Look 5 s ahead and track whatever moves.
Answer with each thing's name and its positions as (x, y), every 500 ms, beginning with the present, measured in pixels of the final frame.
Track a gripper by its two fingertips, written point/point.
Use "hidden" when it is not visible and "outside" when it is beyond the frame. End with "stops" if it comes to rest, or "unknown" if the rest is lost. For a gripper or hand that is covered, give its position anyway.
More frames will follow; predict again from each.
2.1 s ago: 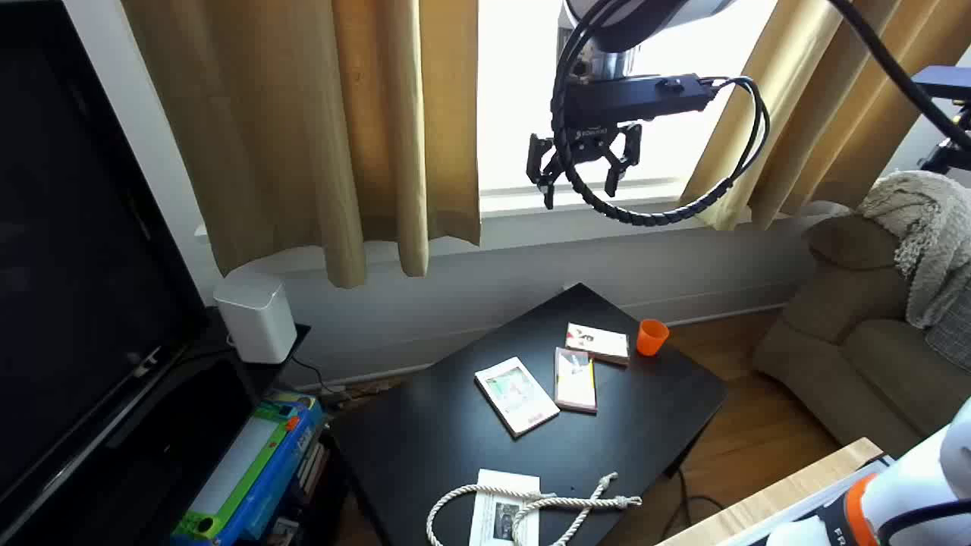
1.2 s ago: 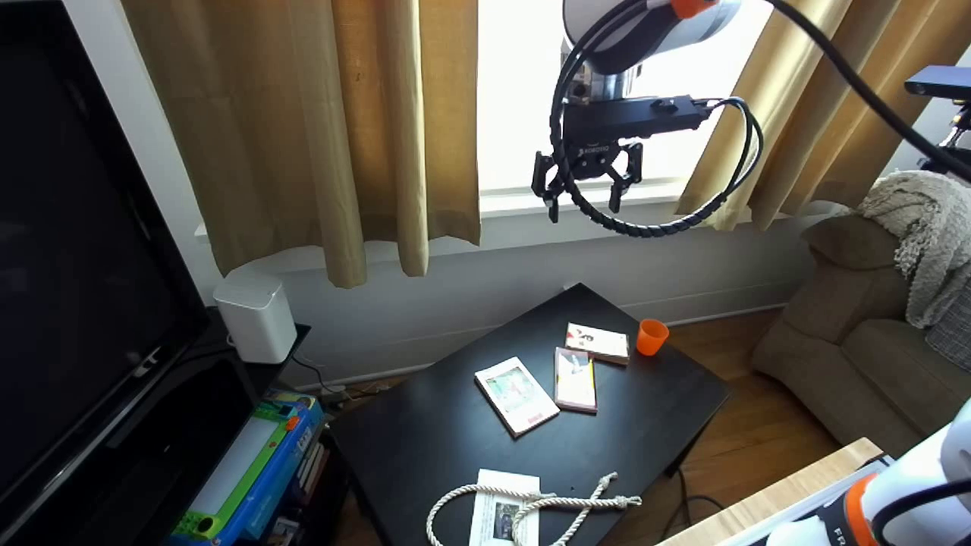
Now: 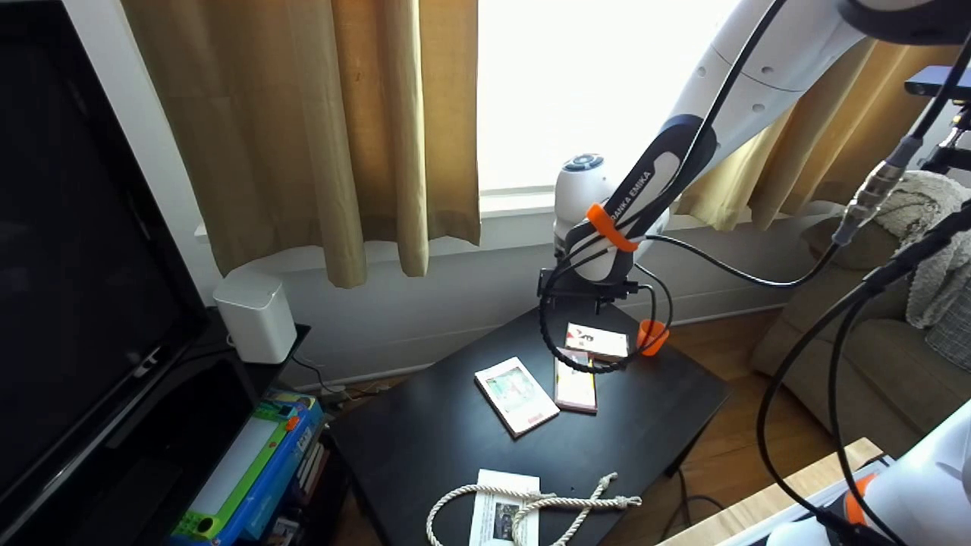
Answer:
gripper: (595, 311)/(554, 308) (591, 309)/(551, 307) (600, 325)/(561, 321) (588, 352)/(551, 348) (584, 368)/(549, 364) (581, 368)/(547, 364) (585, 372)/(552, 370) (579, 380)/(547, 378) (570, 382)/(551, 381) (556, 377)/(556, 377) (555, 372)/(555, 372)

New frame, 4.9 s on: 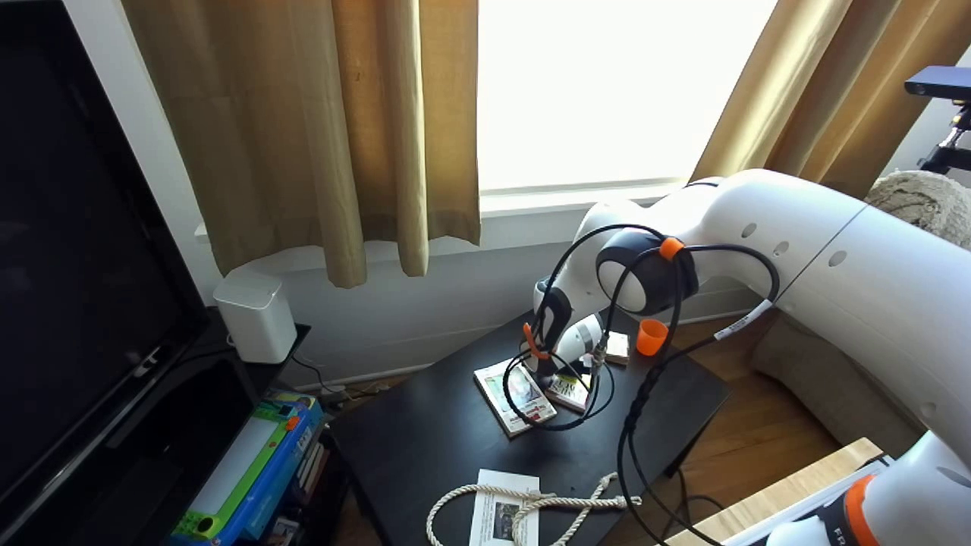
gripper: (555, 374)/(555, 374) (556, 360)/(555, 360) (578, 352)/(561, 348) (594, 358)/(563, 351) (593, 368)/(562, 359) (590, 368)/(560, 358) (586, 366)/(557, 355) (584, 366)/(558, 356) (571, 362)/(561, 358) (577, 360)/(558, 351) (593, 371)/(563, 360)

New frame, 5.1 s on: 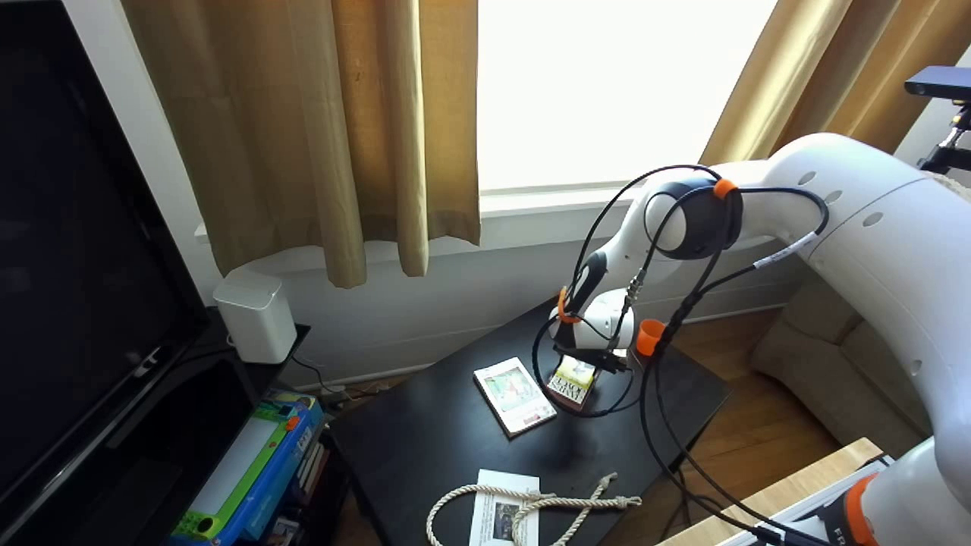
gripper: (593, 372)/(563, 361) (575, 379)/(543, 370) (580, 396)/(547, 390) (577, 391)/(544, 384) (577, 390)/(545, 382) (576, 391)/(544, 383) (564, 390)/(543, 384) (550, 386)/(548, 385) (556, 380)/(551, 378) (566, 374)/(542, 368) (583, 384)/(549, 383)

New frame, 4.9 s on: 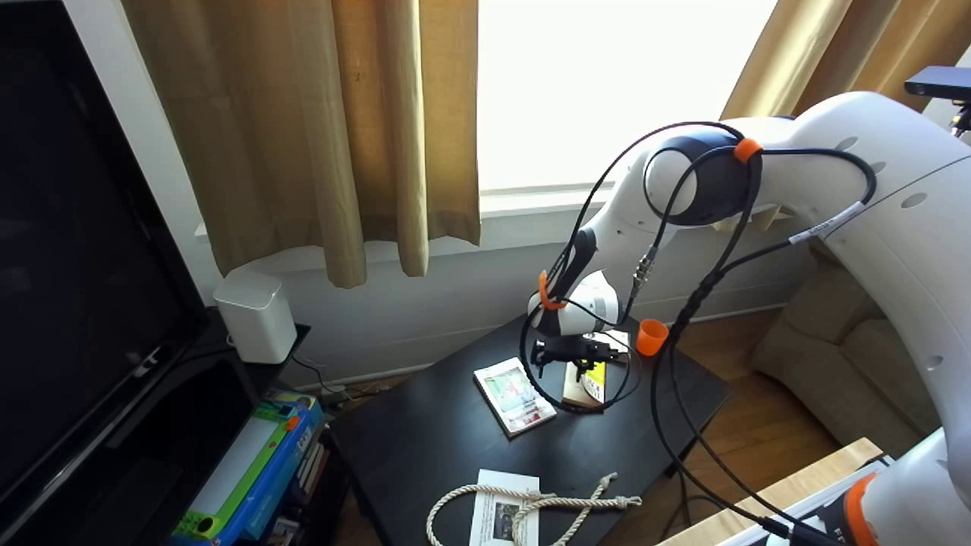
yellow paperback book: (586, 379) (593, 382) (595, 382) (598, 382) (594, 381) (593, 381) (593, 381) (596, 381) (592, 377) (583, 362) (567, 346)
gripper: (576, 379)/(543, 376) (597, 387)/(562, 390) (608, 378)/(574, 384) (622, 373)/(589, 384) (629, 368)/(597, 381) (634, 365)/(602, 379) (634, 374)/(611, 384) (623, 381)/(619, 383) (616, 373)/(616, 373) (605, 347)/(604, 347) (595, 329)/(594, 329)

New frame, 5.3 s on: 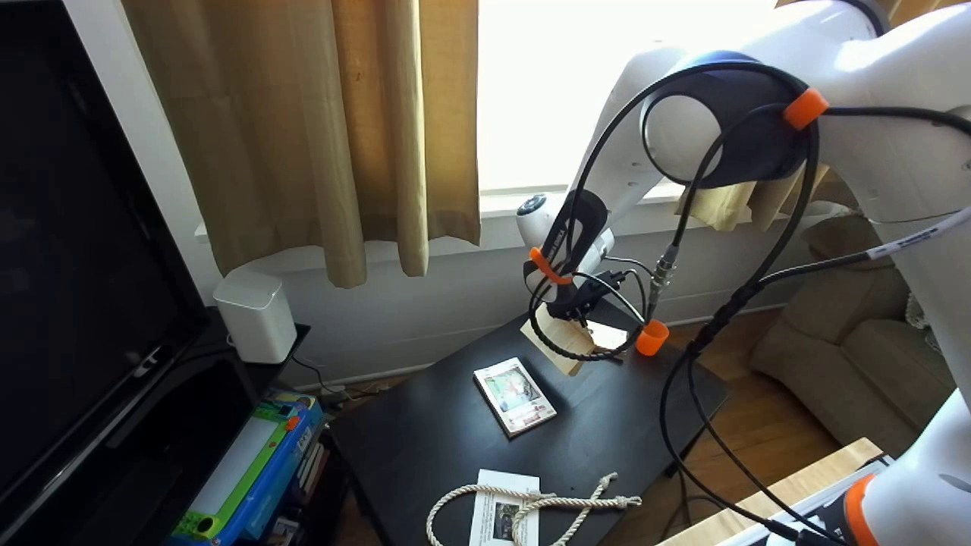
yellow paperback book: (557, 338) (531, 333) (518, 353) (520, 369) (525, 382) (529, 394) (527, 394) (520, 394) stops
gripper: (584, 323)/(584, 323) (558, 317)/(557, 317) (535, 340)/(535, 340) (527, 363)/(527, 363) (538, 378)/(538, 378) (541, 386)/(540, 386) (543, 390)/(543, 390) (540, 394)/(540, 394) (536, 392)/(536, 392) (537, 390)/(534, 392) (538, 381)/(519, 393)

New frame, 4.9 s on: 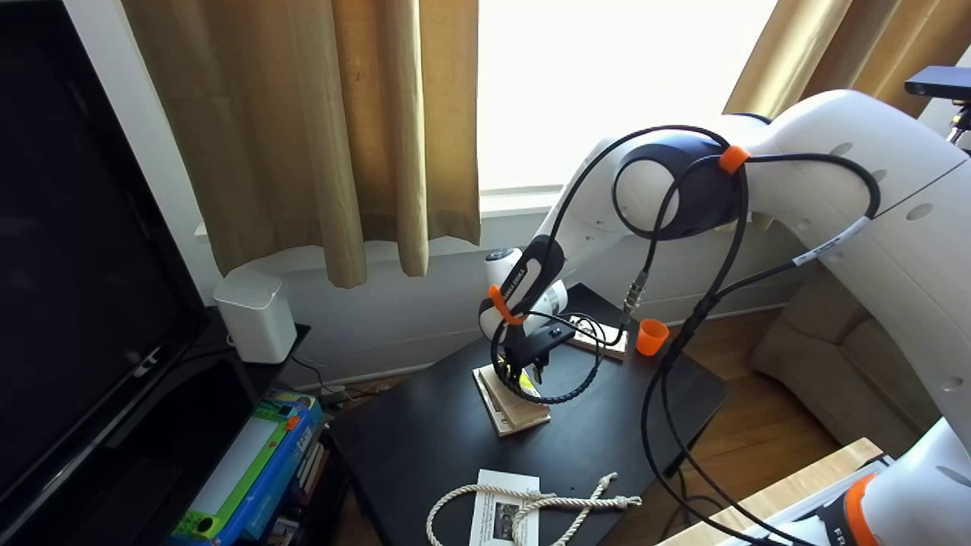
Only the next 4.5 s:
gripper: (538, 382)/(521, 393) (526, 374)/(494, 386) (541, 344)/(509, 349) (546, 342)/(513, 344) (570, 326)/(538, 328) (589, 323)/(558, 326) (592, 332)/(562, 336) stops

